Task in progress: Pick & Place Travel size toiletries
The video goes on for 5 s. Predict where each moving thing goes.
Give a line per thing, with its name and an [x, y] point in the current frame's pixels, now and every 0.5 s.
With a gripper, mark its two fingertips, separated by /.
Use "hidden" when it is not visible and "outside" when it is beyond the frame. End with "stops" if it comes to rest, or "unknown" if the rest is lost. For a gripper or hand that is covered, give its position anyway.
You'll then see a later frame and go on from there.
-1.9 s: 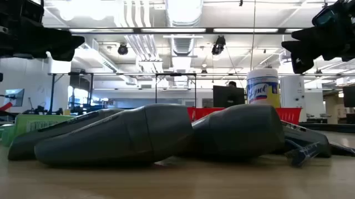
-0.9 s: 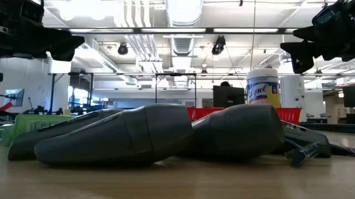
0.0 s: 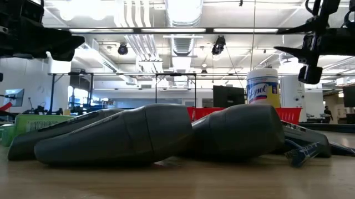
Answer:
dark blue sachet: [326, 148] [326, 148] [326, 148] [326, 148] [325, 147] [302, 99] [266, 80] hidden hidden hidden hidden
robot's left gripper: [82, 46]/[71, 42] [82, 46]/[71, 42] [82, 46]/[71, 42] [82, 46]/[71, 42] [82, 46]/[71, 42] [82, 46]/[71, 43] [83, 46]/[71, 43] [84, 31]/[74, 17] [89, 34]/[85, 17] [73, 68]/[70, 63] [51, 90]/[33, 84]
robot's right gripper: [276, 34]/[274, 46] [276, 48]/[279, 59] [290, 87]/[299, 101] [272, 121]/[279, 128] [272, 149]/[278, 147] [276, 108]/[283, 111] [248, 73]/[255, 75] [250, 108]/[259, 110] [229, 91]/[245, 95] [229, 88]/[247, 93] [229, 88]/[249, 93]

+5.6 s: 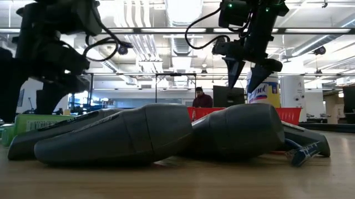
small green bottle: [29, 132] [46, 115] [64, 99] [114, 79] [120, 106] hidden hidden hidden hidden hidden hidden
small green bottle: [41, 134] [41, 134] [41, 134] [41, 134] [41, 134] [41, 134] [41, 134] [42, 134] [42, 134] [43, 133] [73, 111]
robot's left gripper: [40, 123]/[10, 121] [38, 138]/[3, 142] [46, 122]/[42, 122] [115, 82]/[122, 78] [114, 108]/[127, 101] [105, 87]/[115, 75] [63, 96]/[73, 87] [53, 96]/[66, 86] [48, 110]/[62, 108] [29, 140]/[38, 145] [74, 93]/[84, 90]
robot's right gripper: [230, 88]/[248, 93] [230, 89]/[247, 92] [231, 74]/[246, 79] [231, 69]/[247, 75] [227, 72]/[245, 78] [228, 72]/[244, 78] [233, 75]/[252, 80] [248, 79]/[264, 83] stops

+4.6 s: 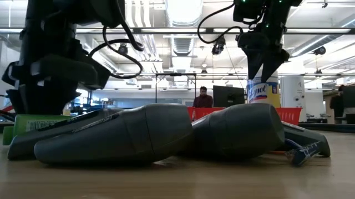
small green bottle: [43, 133] [82, 107] [125, 87] hidden hidden hidden hidden hidden hidden hidden hidden
dark grey bottle: [281, 139] [281, 139] [281, 139] [281, 139] [281, 139] [281, 139] [267, 112] [239, 87] [219, 90] hidden hidden
blue disposable razor: [267, 149] [267, 149] [267, 149] [267, 149] [267, 149] [268, 149] [276, 150] [282, 150] stops
robot's left gripper: [30, 139]/[37, 144] [97, 75]/[108, 70] [117, 93]/[127, 90] [109, 108]/[123, 105] [118, 79]/[129, 72] [117, 72]/[124, 65] [116, 72]/[122, 67] [116, 68]/[121, 63] [113, 67]/[119, 62] [94, 78]/[96, 71] [66, 93]/[71, 85]
robot's right gripper: [250, 79]/[262, 83] [249, 76]/[262, 80] [249, 72]/[263, 77] [261, 61]/[267, 74] [266, 74]/[270, 92] [239, 124]/[248, 126] [254, 146]/[260, 143] [208, 70]/[222, 77] [201, 104]/[217, 109] [203, 88]/[223, 94] [225, 74]/[243, 80]

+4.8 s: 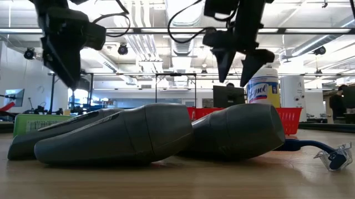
green bottle with barcode: [57, 132] [57, 132] [57, 132] [53, 130] [100, 108] [128, 96] hidden hidden hidden hidden hidden
dark grey bottle: [226, 133] [226, 133] [226, 133] [226, 133] [226, 133] [226, 133] [226, 133] [226, 133] [226, 133] [226, 133] [217, 118]
robot's left gripper: [73, 88]/[77, 80] [72, 105]/[82, 99] [81, 128]/[92, 128] [76, 135]/[78, 136] [132, 71]/[136, 69] [122, 105]/[130, 102] [124, 77]/[133, 69] [107, 62]/[110, 52] [85, 78]/[83, 73] [70, 91]/[64, 87] [70, 90]/[64, 86]
robot's right gripper: [222, 82]/[241, 86] [233, 68]/[247, 74] [241, 64]/[254, 70] [257, 62]/[271, 70] [255, 63]/[273, 71] [244, 67]/[263, 74] [255, 73]/[270, 81] [251, 51]/[264, 79] [218, 82]/[240, 101] [214, 139]/[236, 133] [209, 155]/[224, 144]

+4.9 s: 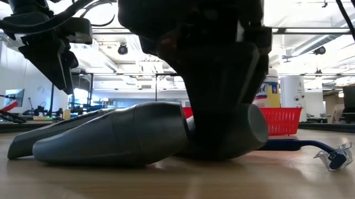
dark grey bottle: [215, 133] [223, 58] [222, 75] [223, 106] hidden hidden hidden hidden hidden hidden hidden
dark grey bottle: [79, 134] [79, 134] [79, 134] [79, 134] [79, 134] [79, 134] [79, 134] [79, 134] [81, 134] [84, 133] [113, 64]
dark grey bottle: [112, 135] [112, 135] [112, 135] [112, 135] [112, 135] [112, 135] [112, 135] [112, 135] [116, 135] [124, 135] [124, 135]
robot's left gripper: [70, 90]/[64, 86] [71, 90]/[65, 86] [80, 88]/[77, 85] [83, 86]/[82, 82] [82, 86]/[78, 80] [88, 84]/[80, 74] [73, 106]/[61, 93] [50, 121]/[17, 112] [64, 148]/[33, 158] [74, 148]/[61, 155] [102, 78]/[96, 76]
robot's right gripper: [209, 154]/[225, 144] [223, 69]/[237, 71] [211, 83]/[227, 85] [216, 108]/[233, 109] [205, 98]/[229, 100] [215, 59]/[235, 73] [265, 45]/[291, 64] [284, 61]/[299, 75] [279, 66]/[290, 76] [276, 65]/[285, 75] [200, 12]/[221, 49]

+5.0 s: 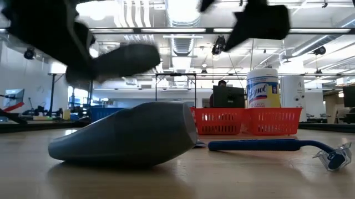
dark grey bottle: [113, 64] [113, 9] [128, 4] [141, 0] [144, 0] [148, 0] [152, 1] [153, 1] [176, 17] [214, 51] [218, 70]
robot's left gripper: [102, 78]/[96, 76] [105, 25]/[99, 19] [113, 19]/[108, 13] [129, 8]/[126, 1] [135, 6]/outside [137, 9]/[135, 2] [139, 12]/[138, 6] [140, 15]/[139, 8] [135, 18]/[133, 8] [98, 47]/[92, 39] [80, 61]/[72, 59]
robot's right gripper: [200, 12]/[221, 49] outside/[176, 9] outside/[163, 6] outside/[160, 6] outside/[158, 5] outside/[156, 1] outside/[162, 12] outside/[158, 6] [154, 1]/[169, 22] [212, 53]/[228, 60] [211, 71]/[224, 74]

